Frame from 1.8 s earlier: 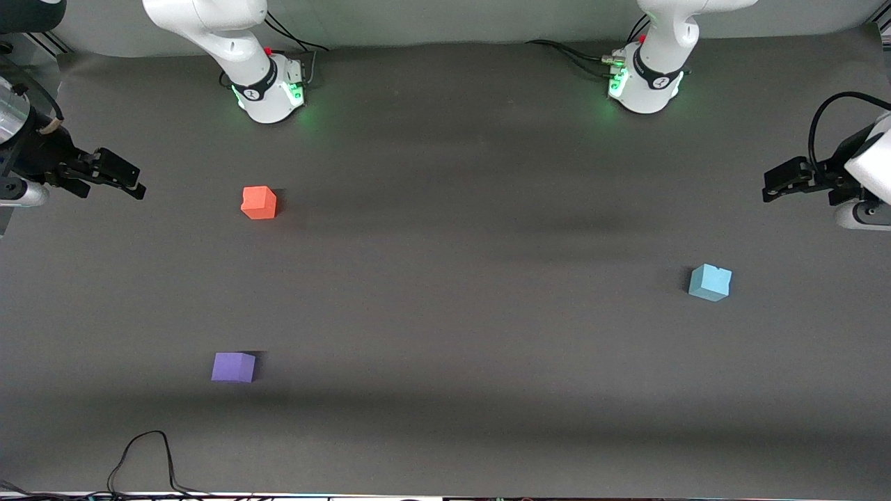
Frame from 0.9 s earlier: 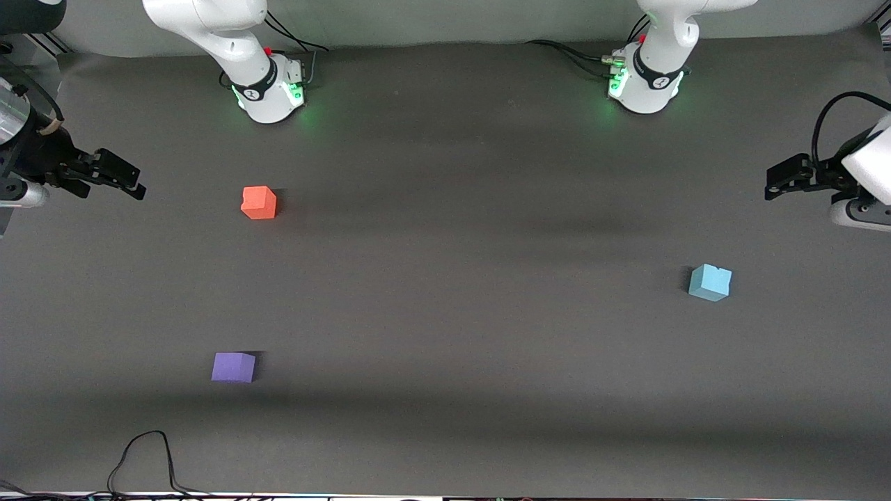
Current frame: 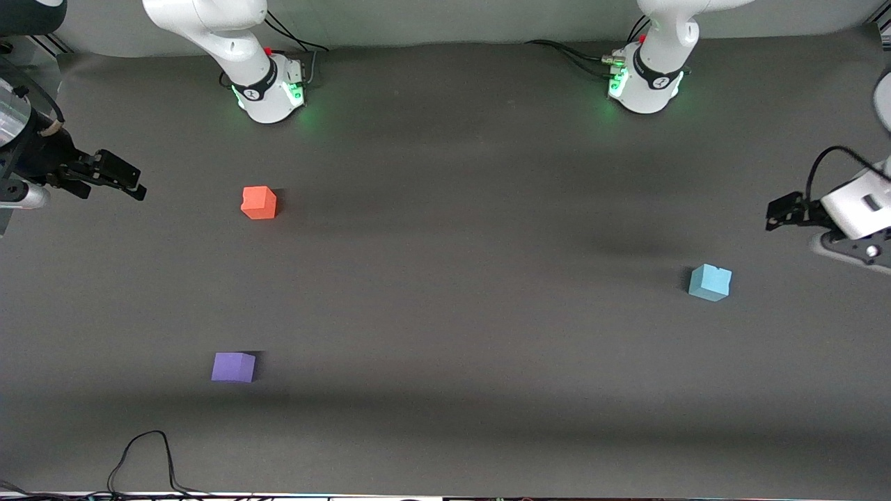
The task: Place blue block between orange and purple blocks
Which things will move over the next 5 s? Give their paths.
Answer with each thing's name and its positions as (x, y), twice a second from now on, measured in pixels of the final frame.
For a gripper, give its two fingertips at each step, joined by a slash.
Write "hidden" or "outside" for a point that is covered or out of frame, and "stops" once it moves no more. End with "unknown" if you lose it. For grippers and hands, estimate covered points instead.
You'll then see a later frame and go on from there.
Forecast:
light blue block: (710, 283) (710, 283) (710, 283) (710, 283) (713, 283) (728, 283) (695, 274) (570, 251) (473, 234) (440, 233) (440, 237)
robot's left gripper: (770, 226)/(824, 242) (720, 250)/(764, 264) (697, 259)/(736, 274) (690, 269)/(728, 284) (691, 274)/(725, 287) (703, 282)/(727, 290) (716, 268)/(745, 274) (561, 247)/(589, 248) (443, 232)/(467, 232) (427, 234)/(449, 234) (435, 248)/(473, 246)
robot's right gripper: (91, 194)/(142, 196) (90, 195)/(141, 196) (79, 190)/(131, 192) (106, 207)/(154, 208) (165, 208)/(212, 210) (180, 208)/(227, 205) (184, 208)/(231, 205) (184, 208)/(231, 205) (184, 208)/(231, 205) (184, 209)/(231, 206) (210, 214)/(257, 208)

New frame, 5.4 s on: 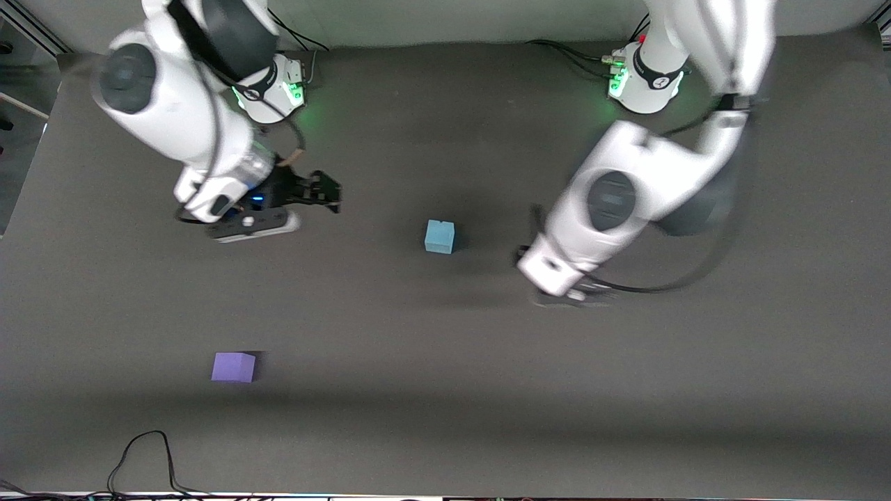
light blue block: (440, 237) (440, 237) (440, 237) (440, 237) (438, 239) (420, 242) (356, 242) (257, 255) (248, 267) (250, 273) (251, 277)
robot's left gripper: (527, 265)/(573, 263) (697, 263)/(747, 265) (768, 215)/(826, 215) (770, 207)/(830, 207) (770, 204)/(831, 205) (767, 203)/(828, 205) stops
robot's right gripper: (287, 217)/(333, 209) (366, 226)/(409, 225) (413, 234)/(451, 237) (422, 230)/(457, 233) (424, 229)/(452, 231) (414, 233)/(437, 235) (336, 229)/(361, 231) (237, 246)/(260, 246) (234, 265)/(255, 263) (241, 270)/(261, 269) (238, 271)/(258, 270)

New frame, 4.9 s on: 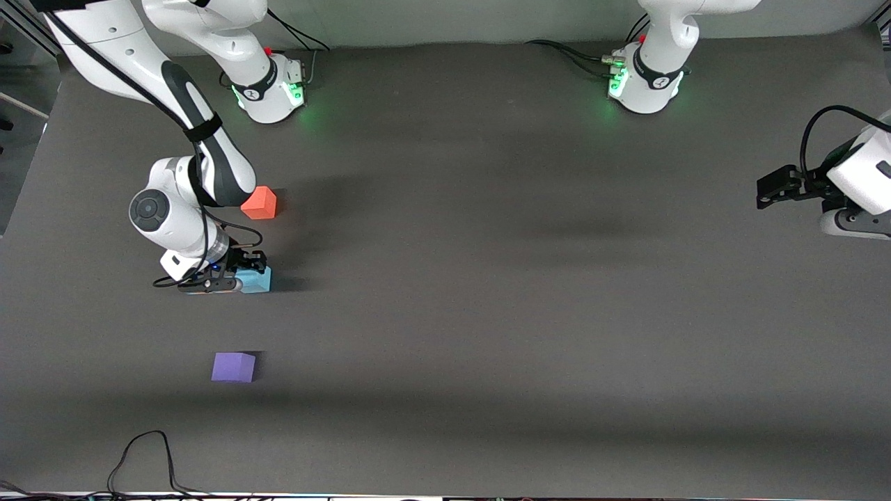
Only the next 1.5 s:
robot's right gripper: (240, 271)/(260, 270) (230, 271)/(261, 269) (208, 264)/(244, 263) (135, 224)/(181, 221)

